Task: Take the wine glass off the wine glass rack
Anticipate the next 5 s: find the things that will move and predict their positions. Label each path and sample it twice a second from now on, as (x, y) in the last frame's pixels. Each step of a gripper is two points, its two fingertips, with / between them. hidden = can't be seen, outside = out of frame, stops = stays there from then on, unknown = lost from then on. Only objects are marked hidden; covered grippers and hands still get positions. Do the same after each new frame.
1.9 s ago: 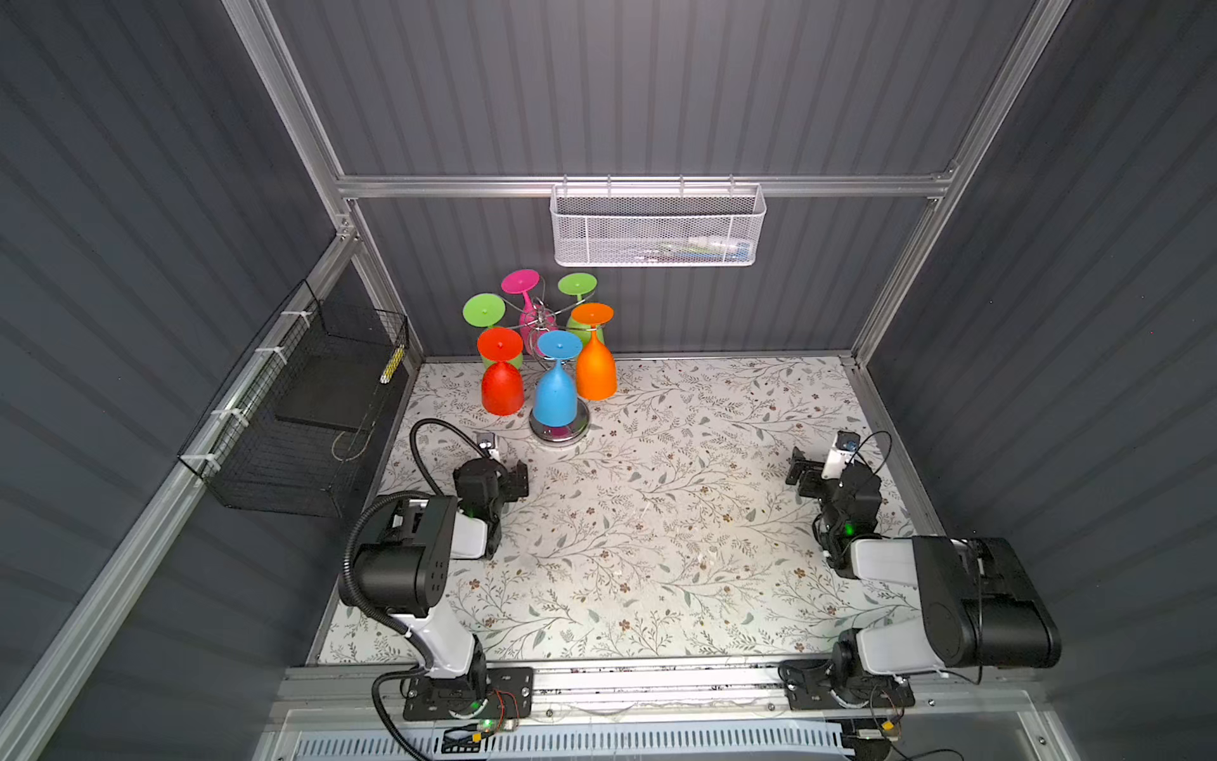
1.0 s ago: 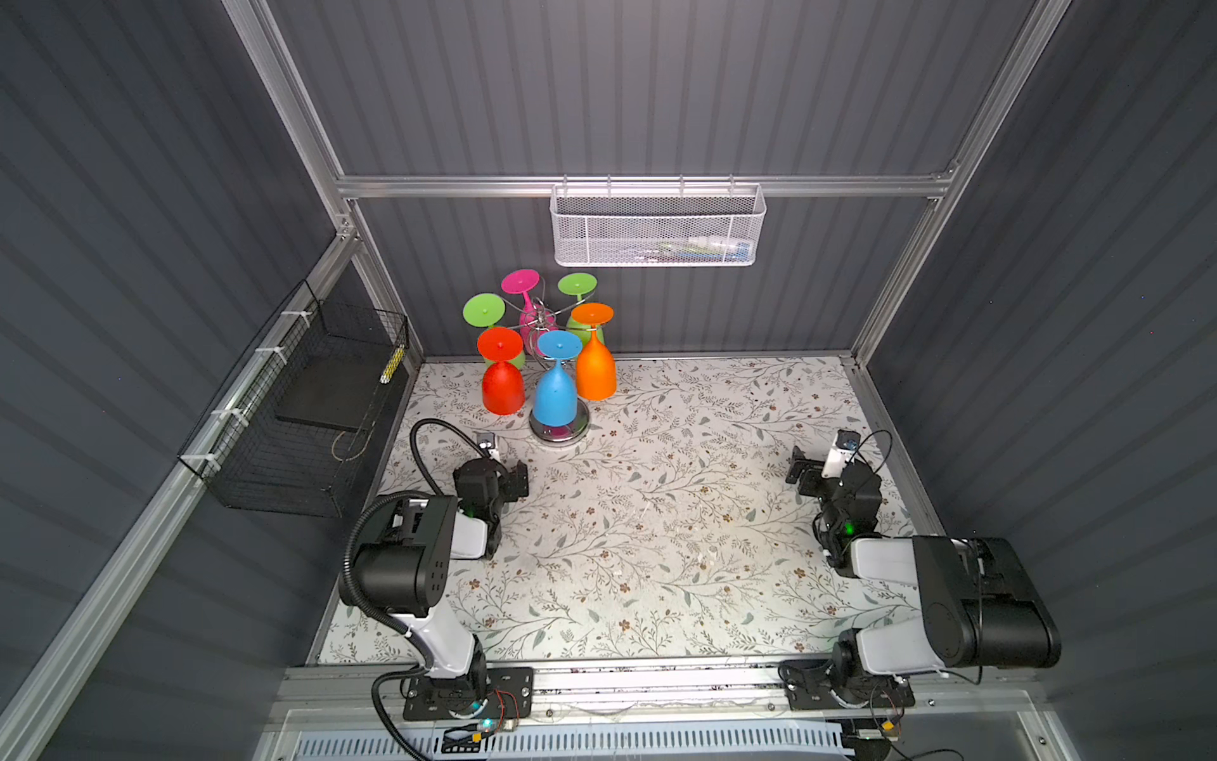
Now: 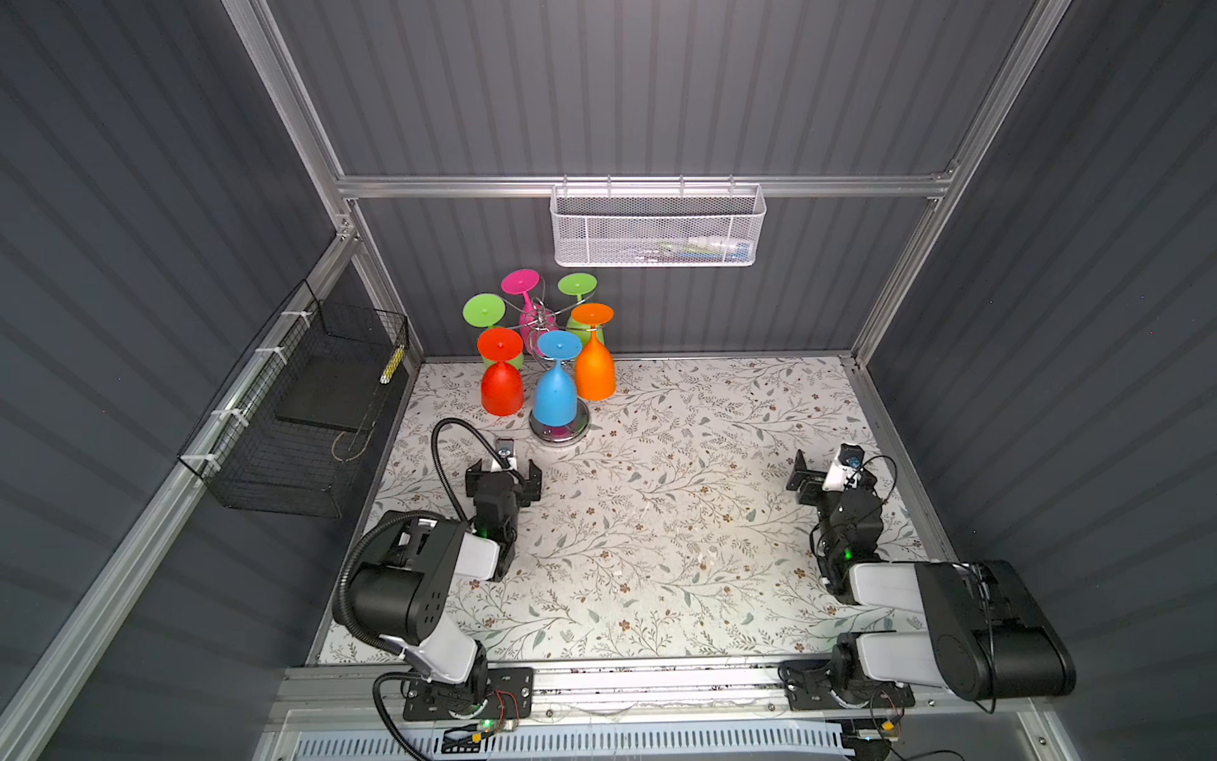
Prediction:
left gripper: (477, 460)/(532, 460) (521, 462)/(574, 476) (576, 449)/(629, 476) (620, 394)/(671, 419) (543, 358)/(570, 351) (538, 371)/(565, 358) (527, 365)/(553, 360) (517, 363)/(540, 358) stops
right gripper: (799, 451)/(848, 455) (821, 449)/(869, 457) (816, 432)/(867, 439) (761, 396)/(806, 407) (671, 360)/(712, 366) (614, 337)/(645, 342) (590, 348)/(612, 344) (578, 348)/(597, 344) (576, 344)/(591, 345) (574, 342)/(584, 348) (569, 348)/(577, 353)

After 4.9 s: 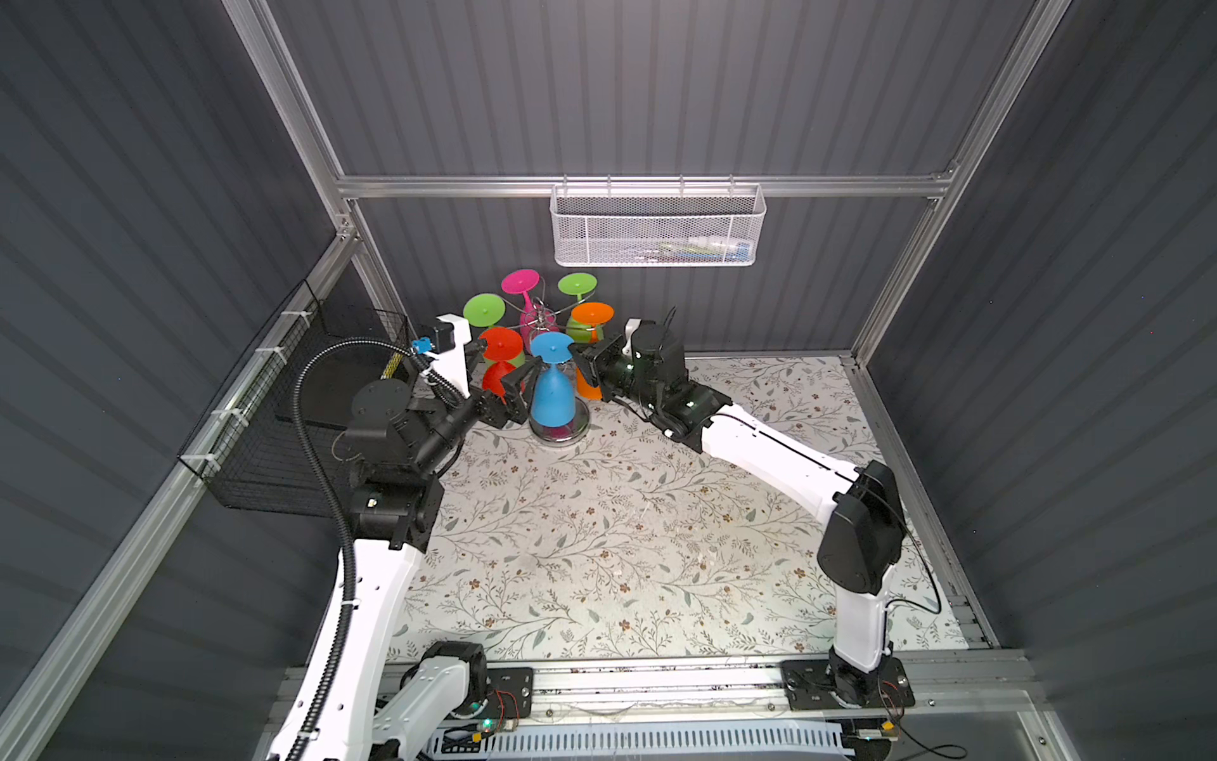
blue wine glass: (553, 384) (550, 382) (546, 378) (547, 371) (558, 365) (577, 373) (607, 401) (650, 435) (667, 453) (638, 458) (609, 464)
left gripper: (517, 365)/(542, 360) (517, 365)/(542, 361) (517, 366)/(542, 363) (517, 367)/(542, 363) (517, 367)/(542, 363) (517, 367)/(542, 363) (526, 369)/(551, 365) (530, 381)/(554, 375) (515, 415)/(536, 412) (514, 461)/(536, 466) (535, 480)/(554, 485)
right gripper: (571, 348)/(578, 354) (565, 346)/(572, 352) (559, 341)/(565, 347) (559, 337)/(565, 342) (572, 333)/(578, 339) (593, 342)/(598, 347) (623, 377)/(629, 382) (656, 428)/(662, 433) (657, 478)/(664, 481) (619, 512)/(627, 513) (589, 525)/(597, 525)

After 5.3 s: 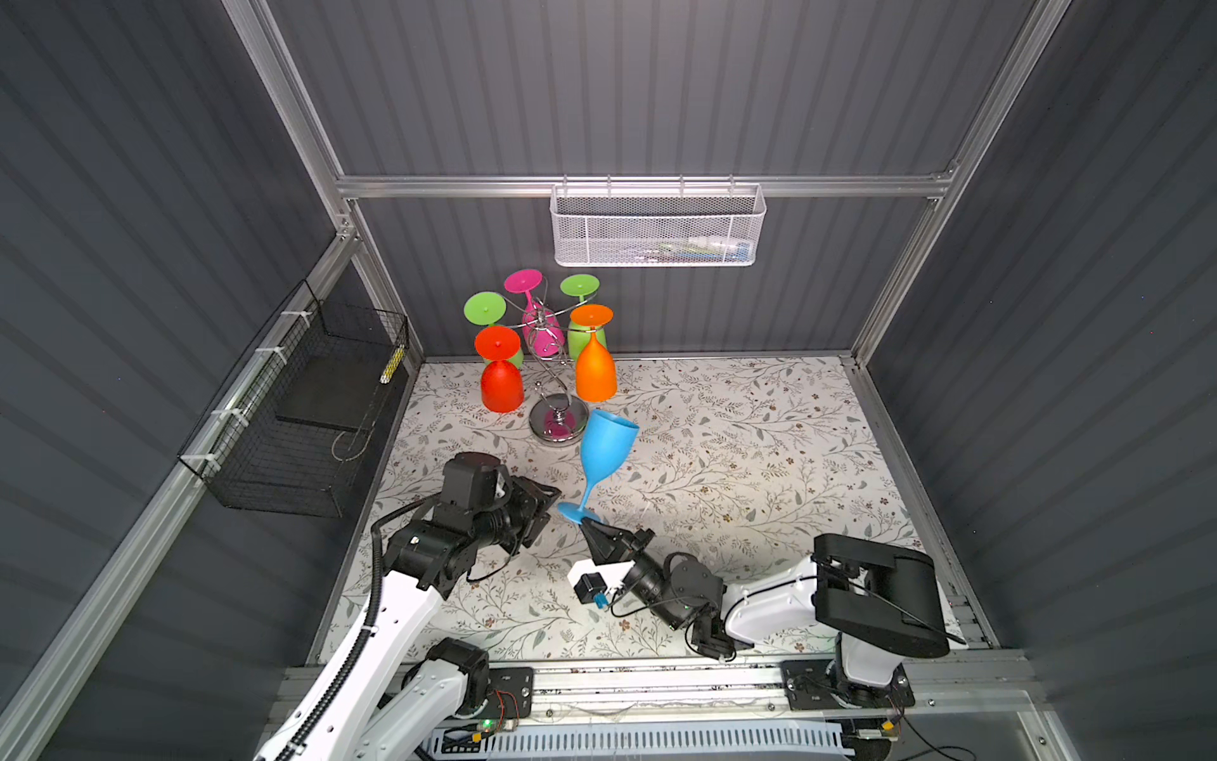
blue wine glass: (603, 457) (598, 456) (600, 463) (607, 474) (608, 474) (612, 472) (620, 478) (622, 479) (625, 477) (645, 468) (754, 430)
left gripper: (546, 489)/(563, 491) (558, 501)/(569, 503) (562, 507)/(569, 510) (563, 514)/(569, 517) (565, 512)/(571, 516) (567, 502)/(572, 508) (577, 498)/(581, 503) (580, 496)/(586, 501) (579, 491)/(586, 497) stops
right gripper: (580, 519)/(588, 519) (575, 520)/(583, 518) (573, 528)/(585, 517) (571, 540)/(591, 514) (605, 548)/(637, 502) (643, 493)/(679, 498) (635, 488)/(664, 474) (621, 486)/(647, 467) (619, 482)/(639, 466) (640, 471)/(653, 460) (741, 424)/(751, 418)

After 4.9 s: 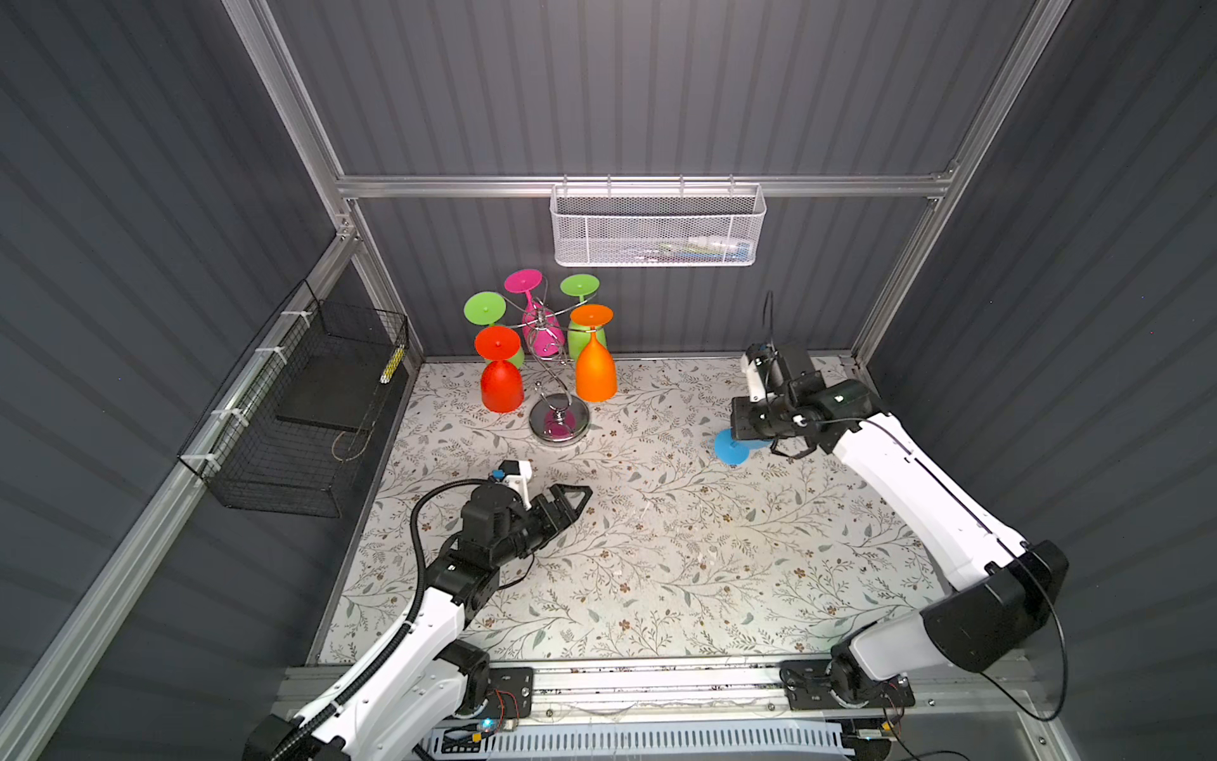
blue wine glass: (747, 434) (801, 407) (825, 388) stops
left gripper: (580, 487)/(591, 491) (588, 493)/(603, 500) (590, 491)/(607, 500) (591, 483)/(608, 492) (586, 478)/(603, 488) (572, 453)/(589, 462) (555, 411)/(574, 421) (510, 368)/(526, 379) (499, 357)/(512, 368) (495, 353)/(505, 363) (494, 352)/(504, 361)
right gripper: (734, 430)/(743, 422) (787, 386)/(799, 386) (812, 365)/(823, 371) (812, 367)/(825, 372) (819, 353)/(836, 363) (783, 375)/(806, 381) (717, 426)/(746, 422) (687, 445)/(719, 430) (677, 438)/(709, 419) stops

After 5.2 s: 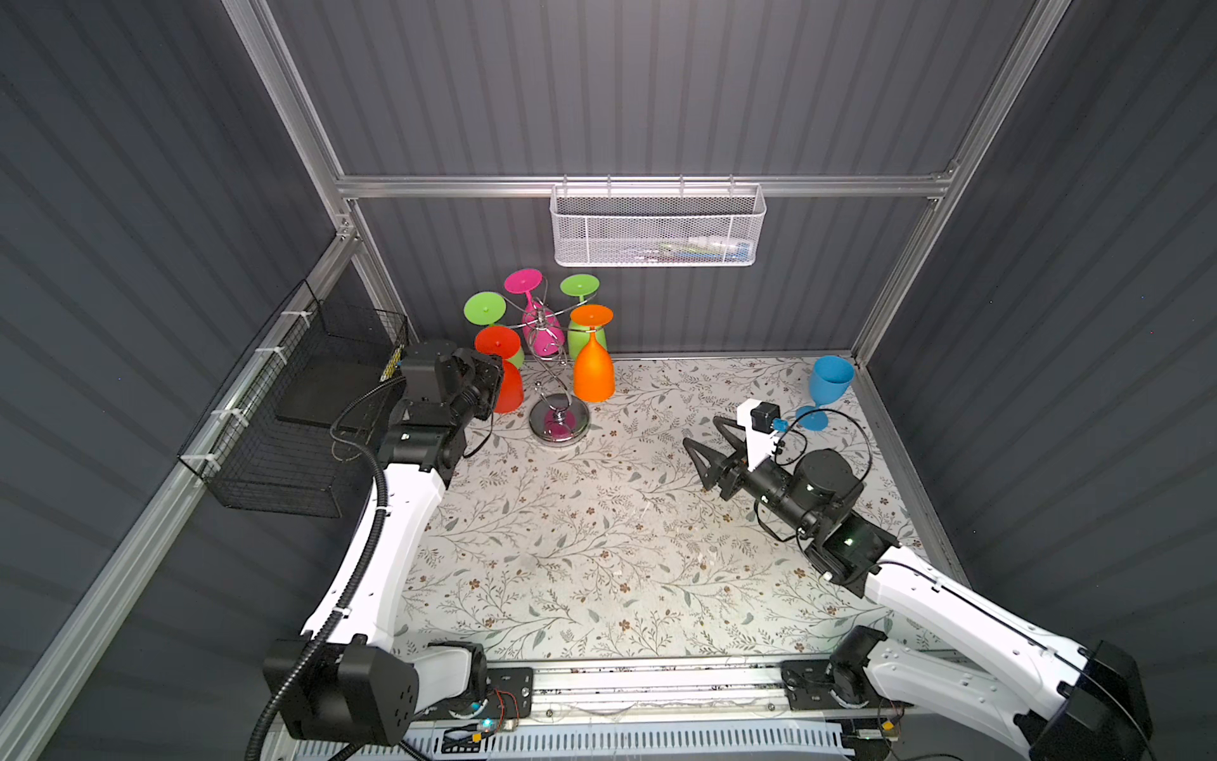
red wine glass: (500, 373) (500, 373) (500, 373) (500, 374) (499, 379) (493, 376) (486, 369) (483, 358) (481, 344) (498, 350) (506, 375)
left gripper: (494, 352)/(504, 361) (494, 351)/(502, 359) (492, 347)/(502, 355) (491, 345)/(500, 352) (494, 346)/(502, 352) (494, 345)/(501, 351) (489, 339)/(496, 344) (485, 327)/(493, 333) (483, 314)/(491, 320) (495, 326)/(503, 330) (503, 351)/(509, 355)

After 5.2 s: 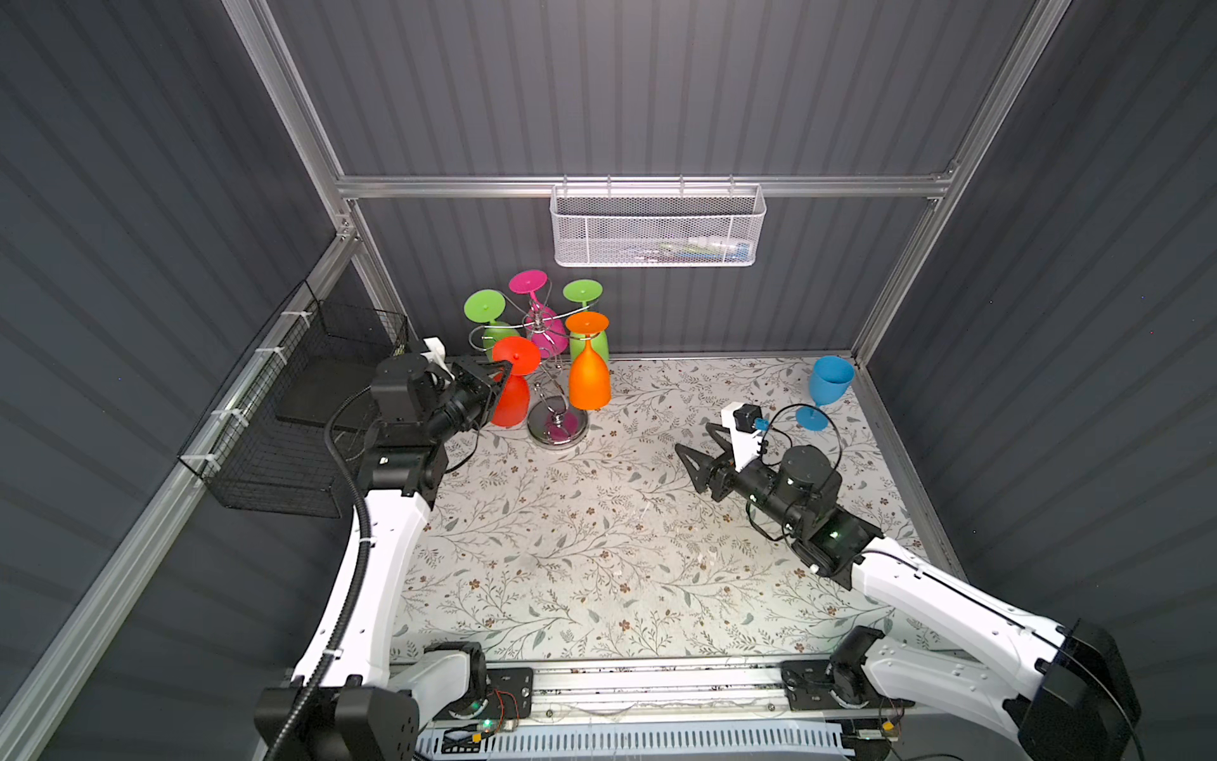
red wine glass: (510, 384) (528, 433) (578, 483) (664, 512) (686, 489) (694, 471) (704, 462) (717, 461) (726, 467) (738, 462) (747, 451)
left gripper: (506, 361)/(512, 365) (521, 422)/(527, 426) (572, 479)/(578, 483) (669, 519)/(675, 525) (715, 527)/(720, 533) (722, 520)/(728, 524) (727, 514)/(735, 518) (738, 517)/(748, 521) (739, 523)/(762, 528) (733, 506)/(766, 519) (723, 474)/(759, 498)
right gripper: (675, 445)/(707, 424) (688, 434)/(723, 424) (722, 436)/(752, 433) (750, 454)/(775, 446) (767, 486)/(790, 470) (770, 488)/(796, 467) (769, 485)/(796, 464) (767, 493)/(788, 477) (770, 501)/(785, 494) (777, 498)/(787, 500) (784, 487)/(791, 493)

